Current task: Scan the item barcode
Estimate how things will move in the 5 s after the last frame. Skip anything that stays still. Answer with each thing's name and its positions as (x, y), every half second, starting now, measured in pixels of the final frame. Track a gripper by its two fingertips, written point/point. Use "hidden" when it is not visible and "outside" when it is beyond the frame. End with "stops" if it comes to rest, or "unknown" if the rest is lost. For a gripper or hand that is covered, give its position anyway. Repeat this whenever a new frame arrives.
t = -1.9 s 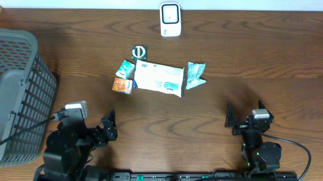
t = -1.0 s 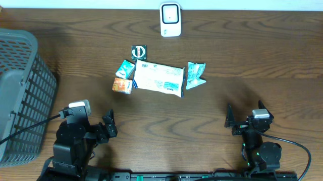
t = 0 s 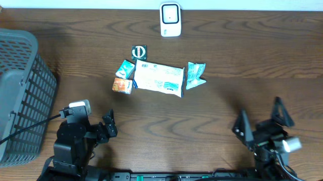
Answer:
robot's right gripper: (244, 109)/(276, 98) (244, 60)/(279, 55) (207, 66)/(228, 61) (193, 69)/(206, 65) (180, 62)/(196, 59) (188, 41)/(211, 42) (196, 58)/(216, 61) (195, 67)/(209, 73) (191, 71)/(203, 76) (191, 75)/(196, 78) (197, 77)/(197, 77)

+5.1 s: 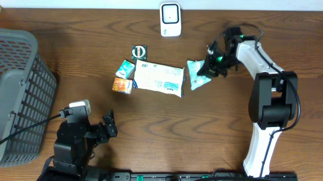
small teal packet: (198, 74) (220, 70) hidden hidden (198, 55) (196, 47) (193, 38) (191, 31) (203, 38) (219, 59) (219, 76)
robot's right gripper: (199, 74)/(199, 74) (220, 68)/(220, 68) (223, 64)/(223, 64) (210, 75)/(210, 75) (198, 52)/(198, 52) (202, 42)/(202, 42) (193, 39)/(193, 39) (192, 31)/(192, 31) (207, 34)/(207, 34) (226, 63)/(226, 63) (218, 73)/(219, 73)

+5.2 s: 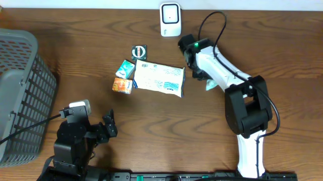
small teal packet: (211, 77) (203, 75) (205, 75) (208, 76) (210, 77) (212, 77) hidden (207, 80) (207, 82) (206, 83) (204, 78)
robot's right gripper: (210, 75)/(216, 75) (196, 77)/(207, 77) (203, 67)/(223, 70) (205, 70)/(218, 77) (206, 77)/(206, 77) (220, 70)/(220, 70) (219, 75)/(219, 75) (202, 85)/(204, 84) (196, 69)/(214, 66) (204, 78)/(219, 78) (205, 84)/(208, 84)

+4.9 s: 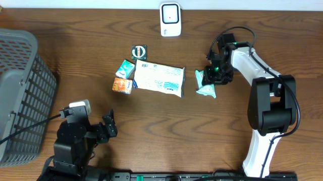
small teal packet: (206, 83) (196, 56) (180, 16) (173, 11) (172, 8) (187, 10) (205, 13) (223, 16) (266, 46) (296, 72) (308, 83)
robot's right gripper: (203, 84)/(211, 84) (198, 59)/(198, 59) (177, 12)/(178, 12) (173, 14)/(174, 14) (173, 10)/(174, 10) (173, 3)/(174, 3) (177, 13)/(178, 13) (236, 16)/(237, 17) (292, 47)/(293, 48) (303, 70)/(304, 71) (322, 81)/outside

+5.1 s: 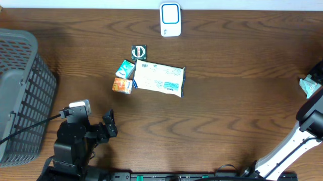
small teal packet: (310, 85) (311, 87) (312, 87) (316, 82) (319, 77) stops
large white snack bag: (159, 78) (159, 78) (159, 78) (159, 78) (159, 78) (159, 78) (159, 78) (159, 78) (160, 78) (164, 76) (167, 74)
robot's right gripper: (322, 82)/outside (304, 89)/(304, 89) (302, 90)/(304, 91) (307, 83)/(308, 84) (321, 54)/outside (248, 37)/(259, 47) (182, 61)/(197, 64) (170, 76)/(185, 78) (172, 83)/(173, 84) (184, 75)/(184, 75) (184, 60)/(184, 60)

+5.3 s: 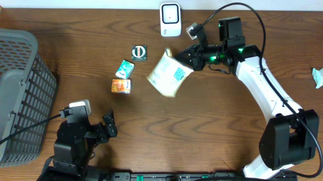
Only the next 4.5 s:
large white snack bag: (170, 73) (173, 80) (177, 86) (178, 87) (179, 86) (179, 86) (179, 86) (179, 82) (179, 79) (179, 79)
robot's right gripper: (176, 56)/(176, 56) (188, 62)/(191, 61) (179, 84)/(185, 85) (187, 88)/(197, 91) (184, 70)/(192, 72) (165, 111)/(169, 111) (170, 109)/(176, 109) (188, 96)/(194, 96) (185, 73)/(202, 75) (189, 66)/(205, 69)

